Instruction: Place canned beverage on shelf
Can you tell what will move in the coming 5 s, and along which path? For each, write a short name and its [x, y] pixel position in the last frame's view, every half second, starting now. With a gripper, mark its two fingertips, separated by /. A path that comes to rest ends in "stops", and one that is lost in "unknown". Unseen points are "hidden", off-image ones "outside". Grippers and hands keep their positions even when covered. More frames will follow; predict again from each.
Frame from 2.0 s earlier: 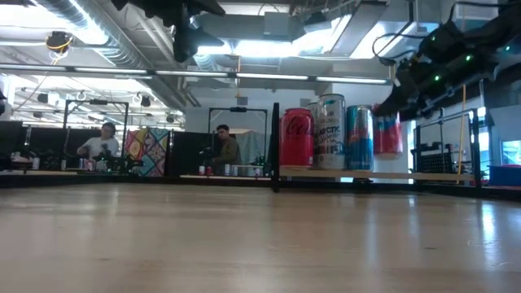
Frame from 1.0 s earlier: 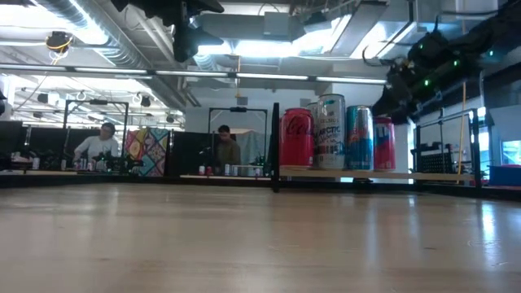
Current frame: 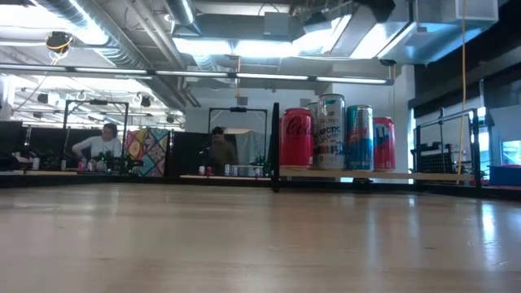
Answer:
red Fanta can: hidden hidden hidden hidden hidden hidden hidden [102, 106] [89, 115] [59, 116] [45, 112]
robot's left gripper: outside outside outside outside outside outside outside [89, 74]/[54, 28] [129, 115]/[98, 71] [91, 39]/outside outside

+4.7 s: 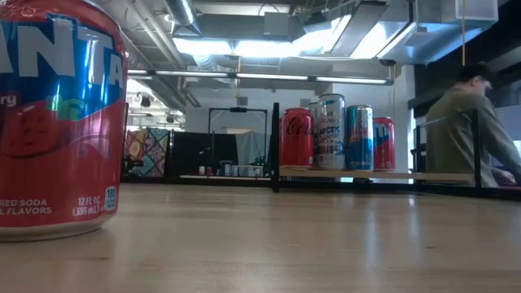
red Fanta can: [45, 112] [44, 112] [42, 113] [55, 97] [116, 18] [276, 5] [369, 41] [424, 87] [413, 106] [399, 131] [393, 139]
robot's left gripper: [15, 6]/outside [4, 85]/outside [51, 106]/outside [50, 107]/outside outside [28, 24]/outside [64, 38]/outside [86, 46]/outside [111, 56]/outside [120, 60]/outside [120, 60]/outside
robot's right gripper: outside outside/[107, 16] outside/[96, 81] outside/[88, 84] outside outside outside/[343, 12] [406, 64]/[416, 74] [396, 81]/[409, 89] [383, 107]/[395, 114] [382, 120]/[393, 127]

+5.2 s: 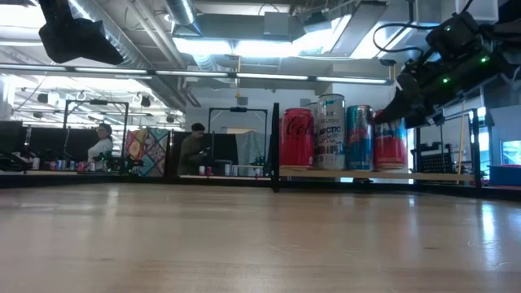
robot's left gripper: [121, 60]/outside [121, 60]/outside [159, 35]/outside [217, 26]/outside outside [173, 3]/[173, 2] [148, 9]/[147, 7] [141, 22]/[140, 21] [132, 19]/[131, 18] [124, 34]/[123, 32] [126, 62]/[125, 61]
robot's right gripper: [377, 117]/[387, 124] [372, 121]/[388, 130] [369, 27]/[377, 52] outside/[353, 8] outside outside [362, 17]/[361, 19] [387, 38]/[386, 40] [421, 31]/[419, 34] [420, 44]/[418, 46] [423, 52]/[421, 54]

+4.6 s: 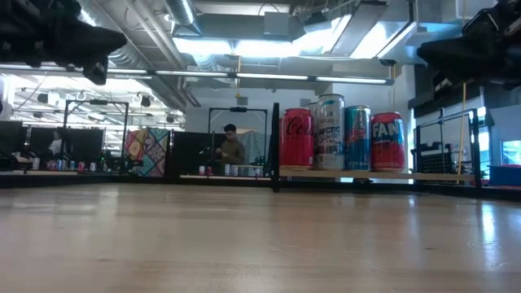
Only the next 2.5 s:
robot's left gripper: [125, 39]/[124, 38] [126, 63]/[125, 62] stops
robot's right gripper: [421, 45]/[419, 47] [422, 61]/[420, 63] [420, 66]/[418, 68] stops

